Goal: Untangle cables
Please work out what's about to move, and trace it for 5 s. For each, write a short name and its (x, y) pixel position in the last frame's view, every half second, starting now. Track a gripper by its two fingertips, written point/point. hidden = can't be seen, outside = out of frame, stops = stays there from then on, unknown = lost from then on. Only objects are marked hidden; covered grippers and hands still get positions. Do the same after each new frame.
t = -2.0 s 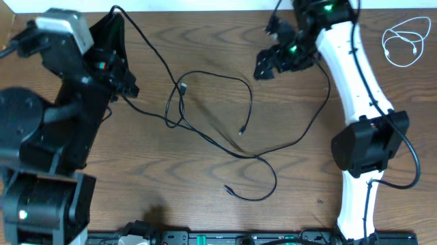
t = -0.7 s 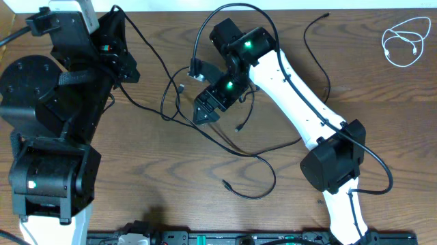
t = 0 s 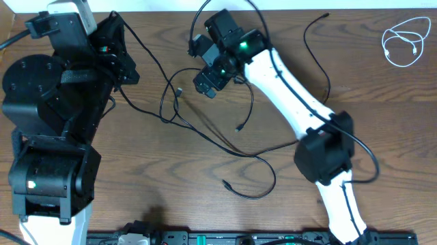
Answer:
long black cable: (217, 122) (217, 112) (220, 90) (231, 88) (246, 101) (244, 111) (236, 108) (219, 103) (207, 94) (201, 88) (204, 89)
short black cable: (203, 93) (222, 80) (275, 50) (321, 37) (338, 45) (281, 84) (259, 100) (230, 122) (222, 121) stops
robot's left gripper: (117, 21)/(119, 20) (116, 19)/(118, 19) (76, 13)/(78, 12) (68, 30)/(70, 29) (96, 78)/(98, 77) (137, 73)/(138, 73) (128, 33)/(129, 33) outside outside outside outside
robot's right gripper: (199, 89)/(218, 67) (223, 59)/(229, 54) (300, 44)/(300, 44) (405, 23)/(405, 23) (402, 32)/(410, 35) (309, 45)/(332, 45) (240, 83)/(259, 78) (213, 91)/(229, 85) (204, 92)/(217, 81) (175, 65)/(184, 33) (149, 53)/(162, 19)

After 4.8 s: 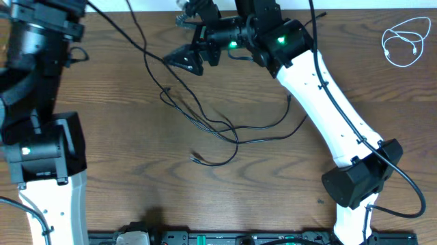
long black cable: (201, 88) (208, 91) (213, 94) (217, 100) (229, 99) (236, 99) (246, 99) (304, 99) (362, 99) stops
short black cable: (222, 120) (223, 121) (225, 120) (227, 118) (227, 117) (227, 117) (225, 117) (277, 104) (328, 92) stops
robot's left gripper: outside outside outside (163, 0)/outside outside (230, 19)/(230, 19) (241, 27)/(248, 26) (211, 49)/(236, 47) (254, 72)/(279, 75) (259, 96)/(280, 103) (269, 107)/(290, 116)
robot's right gripper: (165, 58)/(177, 25) (149, 38)/(161, 23) (192, 21)/(192, 21) (283, 25)/(283, 25) (250, 37)/(271, 23) (227, 24)/outside outside outside outside stops

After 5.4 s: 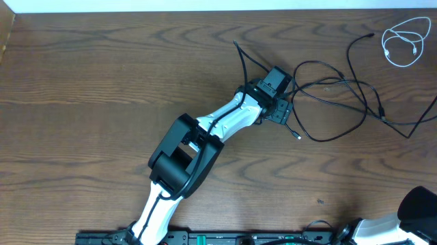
long black cable: (362, 99) (362, 99) (246, 86) (130, 73) (103, 94) (92, 102) (92, 102) (92, 102) (92, 102) (92, 102) (128, 98)
short black cable: (328, 92) (326, 92) (252, 75) (178, 58) (146, 80) (133, 88) (133, 88) (133, 88) (133, 88) (134, 90) (177, 75)
robot's left gripper: (265, 106)/(286, 113) (270, 107)/(279, 110) (214, 71)/(215, 71) (86, 5)/(87, 5) outside (132, 44)/(147, 41) (145, 78)/(157, 75) (147, 92)/(155, 90) (147, 100)/(156, 98) (159, 104)/(160, 104) (206, 25)/(207, 25)
robot's right gripper: outside outside outside outside (340, 31)/(359, 29) (308, 36)/(325, 33) (313, 40)/(333, 38) (313, 42)/(334, 40) (313, 43)/(334, 41) (312, 42)/(335, 40) (301, 34)/(324, 31)

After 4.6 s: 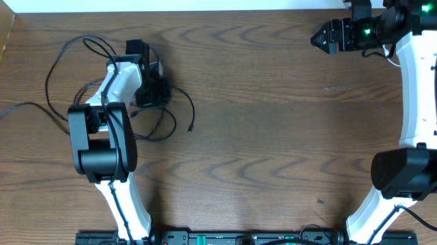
long black cable: (92, 102) (138, 97) (156, 95) stops
short black cable: (135, 90) (187, 72) (208, 54) (208, 54) (208, 58) (208, 44) (208, 64) (265, 74) (395, 62) (419, 75) (425, 72)
coiled white cable: (406, 42) hidden (406, 42) (406, 42) (406, 42) (406, 42) (406, 42) (406, 42) (409, 44) (423, 56) (422, 56)
robot's left gripper: (168, 100)/(169, 100) (206, 9)/(207, 9) outside outside outside outside outside (198, 14)/(221, 6) (199, 35)/(226, 29) (194, 34)/(223, 28) (190, 32)/(220, 27)
robot's right gripper: (311, 41)/(335, 38) (297, 32)/(319, 28) (263, 33)/(285, 24) (224, 42)/(237, 31) (242, 37)/(254, 27) (237, 53)/(232, 25) (199, 59)/(196, 41) (275, 13)/(275, 13) outside outside outside

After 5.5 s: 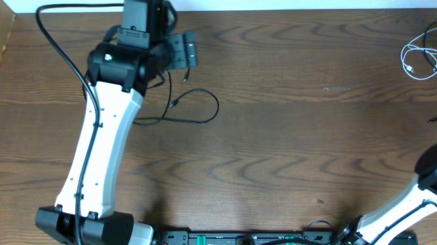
long black cable: (154, 94) (154, 94) (154, 94) (154, 94) (154, 94) (185, 94) (225, 104) (261, 129) stops
robot's left gripper: (154, 53)/(188, 48) (138, 83)/(165, 81) (106, 92)/(130, 81) (106, 122)/(128, 109) (115, 129)/(129, 118) (139, 121)/(140, 120) (209, 119)/(210, 119) (206, 114)/(216, 117) (146, 92)/(175, 85) (136, 95)/(165, 85) (137, 95)/(166, 85)
robot's right gripper: outside (335, 28)/(366, 35) (317, 31)/(348, 35) (315, 32)/(346, 35) (311, 32)/(342, 35) (301, 34)/(332, 35) (301, 34)/(332, 35) (297, 34)/(328, 35) (258, 48)/(282, 51) (222, 86)/(241, 88) (216, 97)/(233, 100)

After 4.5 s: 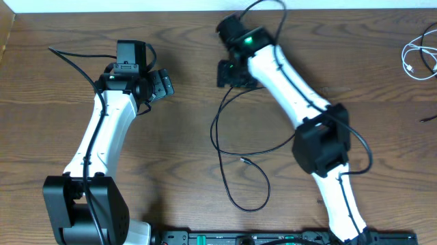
long black cable: (261, 129) (261, 129) (261, 129) (261, 130) (267, 124) (305, 95) (349, 66) stops
robot's right gripper: (222, 86)/(241, 88) (216, 97)/(233, 100) (218, 93)/(237, 96) (214, 100)/(229, 102) (224, 99)/(224, 99) (291, 35)/(291, 35) outside outside (333, 49)/(352, 44) (322, 55)/(338, 49) (322, 57)/(332, 54)

